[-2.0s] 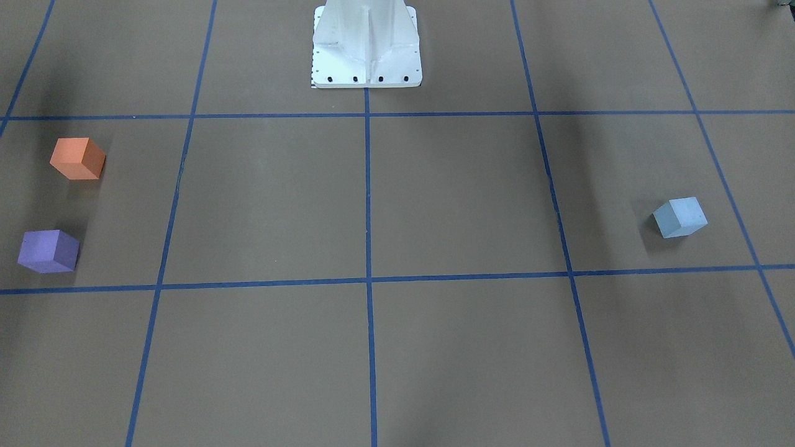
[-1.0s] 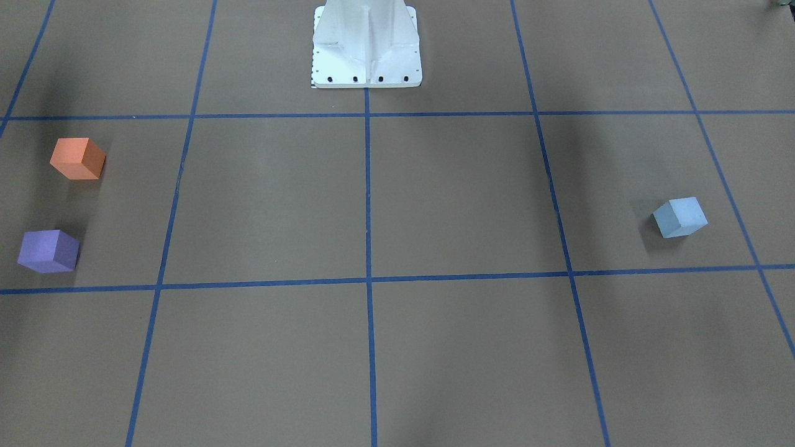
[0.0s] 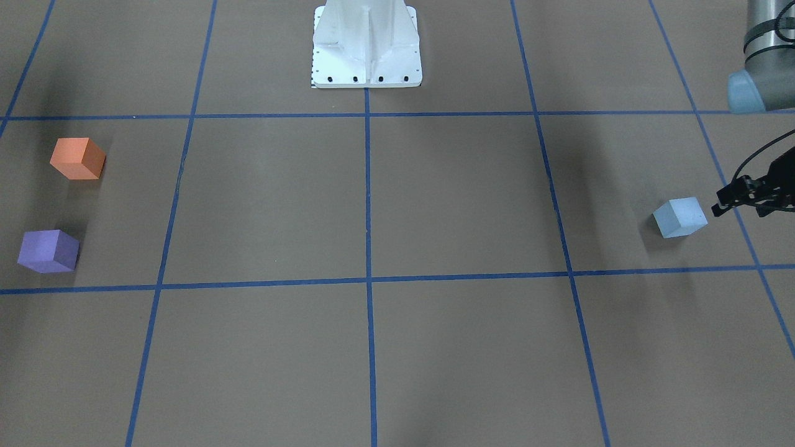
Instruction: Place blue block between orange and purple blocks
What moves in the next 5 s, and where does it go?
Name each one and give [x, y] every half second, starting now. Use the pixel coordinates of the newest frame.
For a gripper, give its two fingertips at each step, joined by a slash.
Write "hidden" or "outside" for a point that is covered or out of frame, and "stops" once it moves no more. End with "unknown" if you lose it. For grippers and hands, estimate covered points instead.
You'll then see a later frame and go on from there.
light blue block: [679, 217] [679, 217] [678, 218] [673, 220] [613, 221] [545, 221] [410, 207] [374, 204] stops
robot's left gripper: [760, 215]/[718, 213] [710, 219]/[669, 219] [700, 217]/[661, 216] [685, 219]/[658, 218] [650, 222]/[625, 221] [513, 210]/[487, 209] [398, 195]/[373, 195] [384, 203]/[359, 203] [408, 191]/[362, 190] [555, 177]/[502, 171] [766, 177]/[707, 163]
robot's right gripper: outside outside outside outside outside outside outside outside outside [44, 165]/outside [218, 169]/[170, 176]

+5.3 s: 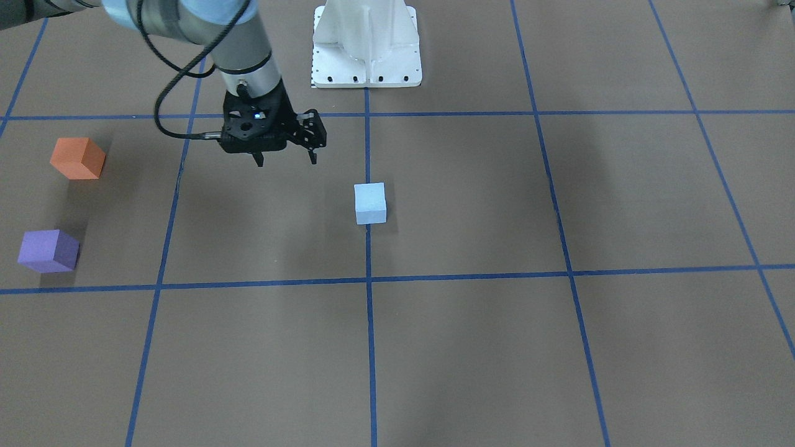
light blue block: [370, 204] [370, 204] [370, 204] [370, 204] [321, 203] [272, 202] [219, 202] [157, 204] [95, 206] [52, 207] [57, 206]
robot's right gripper: [309, 162]/[261, 165] [388, 181]/[343, 182] [392, 197]/[350, 198] [382, 200]/[341, 202] [379, 200]/[354, 201] [334, 198]/[305, 200] [216, 195]/[184, 198] [110, 196]/[80, 197] [74, 197]/[46, 197] [71, 206]/[46, 205] [93, 204]/[66, 206]

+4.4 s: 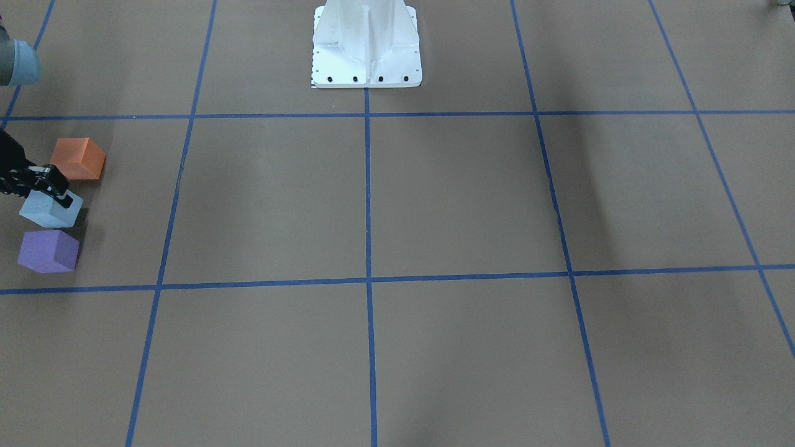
light blue block: [51, 207] [56, 206] [61, 205] [66, 204] stops
robot's right gripper: [68, 205]/[43, 204] [88, 206]/[62, 207] [82, 196]/[38, 203] [50, 189]/[4, 199] outside outside outside stops

